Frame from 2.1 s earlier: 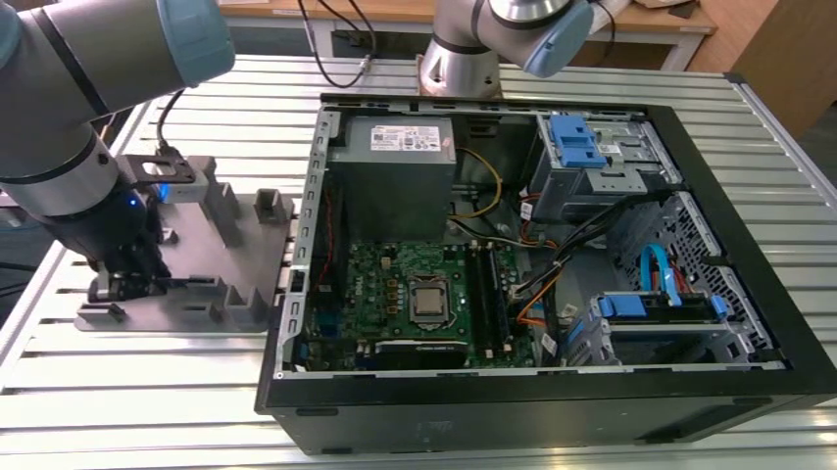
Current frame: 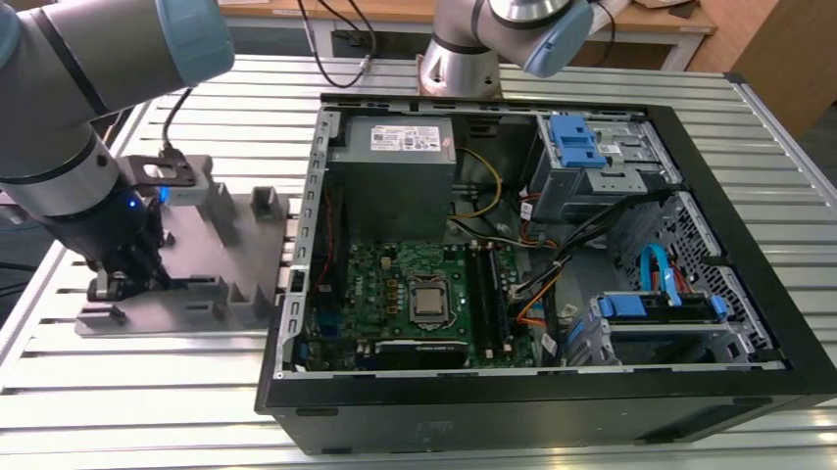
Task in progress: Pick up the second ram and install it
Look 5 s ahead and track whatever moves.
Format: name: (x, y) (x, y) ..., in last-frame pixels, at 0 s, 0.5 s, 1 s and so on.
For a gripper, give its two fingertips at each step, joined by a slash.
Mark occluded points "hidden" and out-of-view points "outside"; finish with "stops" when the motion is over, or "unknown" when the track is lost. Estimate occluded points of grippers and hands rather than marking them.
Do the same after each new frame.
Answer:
gripper: (160, 284)/(159, 287) (160, 284)/(159, 287) (160, 284)/(159, 287) (160, 284)/(159, 287) (160, 284)/(159, 287) (156, 280)/(155, 284) (153, 276)/(152, 279) stops

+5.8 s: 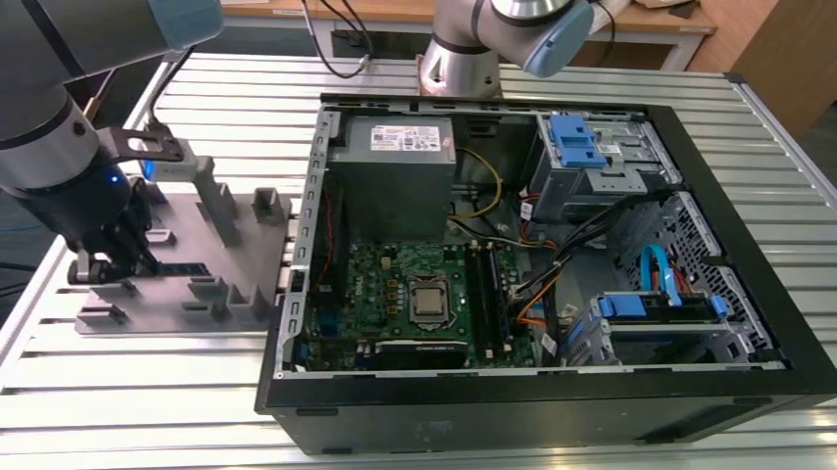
RAM stick: (146, 270) (146, 270) (145, 269) (143, 267) (141, 264) (138, 261) (136, 258) (133, 254) (131, 250) (128, 247) (125, 243)
gripper: (148, 270)/(147, 273) (147, 269)/(146, 272) (146, 268)/(145, 271) (145, 267)/(144, 270) (144, 265)/(142, 268) (140, 260)/(139, 264) (136, 256)/(135, 259) (133, 252)/(132, 255) (131, 249)/(129, 252) (129, 247)/(127, 250) (126, 243)/(125, 247)

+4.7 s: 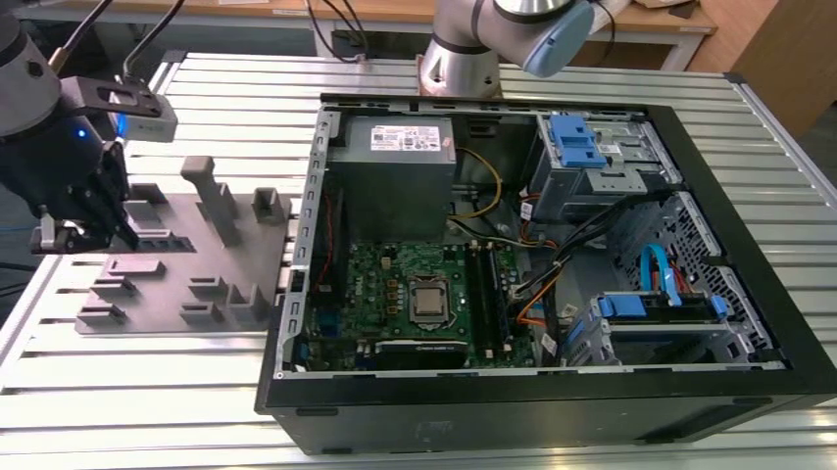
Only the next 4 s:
RAM stick: (127, 245) (124, 242) (118, 234) (108, 224) (95, 209) (87, 198) (90, 193) (92, 188) (94, 184)
gripper: (128, 245)/(127, 249) (125, 242)/(123, 245) (119, 234)/(117, 237) (110, 222)/(108, 226) (97, 207)/(96, 210) (84, 190)/(83, 194) (80, 184)/(78, 187) (83, 184)/(82, 187) (108, 184)/(107, 188)

